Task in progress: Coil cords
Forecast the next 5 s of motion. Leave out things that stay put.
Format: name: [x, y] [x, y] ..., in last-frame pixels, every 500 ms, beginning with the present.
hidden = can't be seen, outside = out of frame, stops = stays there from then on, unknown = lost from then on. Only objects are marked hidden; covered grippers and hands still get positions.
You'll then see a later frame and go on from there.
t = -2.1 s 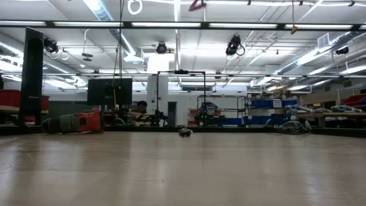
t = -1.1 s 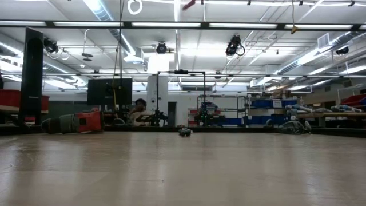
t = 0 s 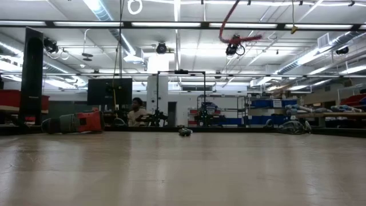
red cord: [221, 33] [230, 54] [216, 66] [213, 62] [216, 57] [241, 48] [263, 41] hidden hidden hidden hidden

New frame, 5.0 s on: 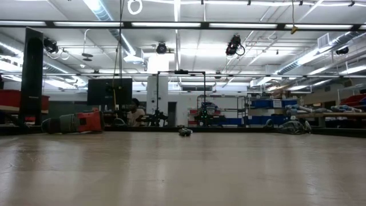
red cord: hidden hidden hidden [215, 3] [219, 17] [223, 32] [221, 44] [217, 43] [206, 39] [233, 32] [256, 27]

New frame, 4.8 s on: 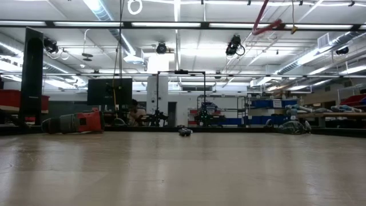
red cord: [256, 27] hidden hidden hidden [192, 3] [193, 3] hidden hidden hidden [201, 4] hidden

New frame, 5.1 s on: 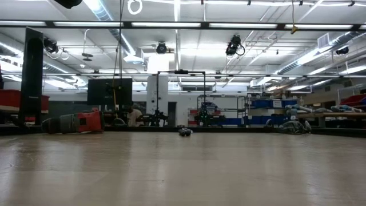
red cord: hidden hidden hidden hidden hidden [182, 9] [203, 15] [229, 36] [231, 48] [221, 53] [216, 50]

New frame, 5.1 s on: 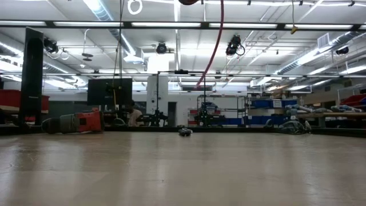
red cord: [216, 49] [213, 56] [217, 54] [223, 51] [229, 47] [274, 10] hidden [237, 7] hidden hidden hidden

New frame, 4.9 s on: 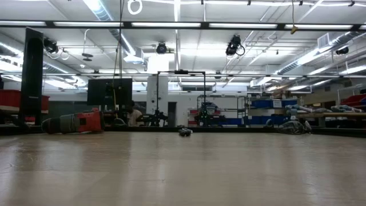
red cord: hidden hidden hidden hidden [156, 11] [177, 71] [169, 66] [154, 43] [144, 36] [150, 47] [157, 48]
black cord spool: hidden hidden hidden hidden hidden [204, 3] [183, 3] [157, 2] [142, 2] [141, 1] hidden

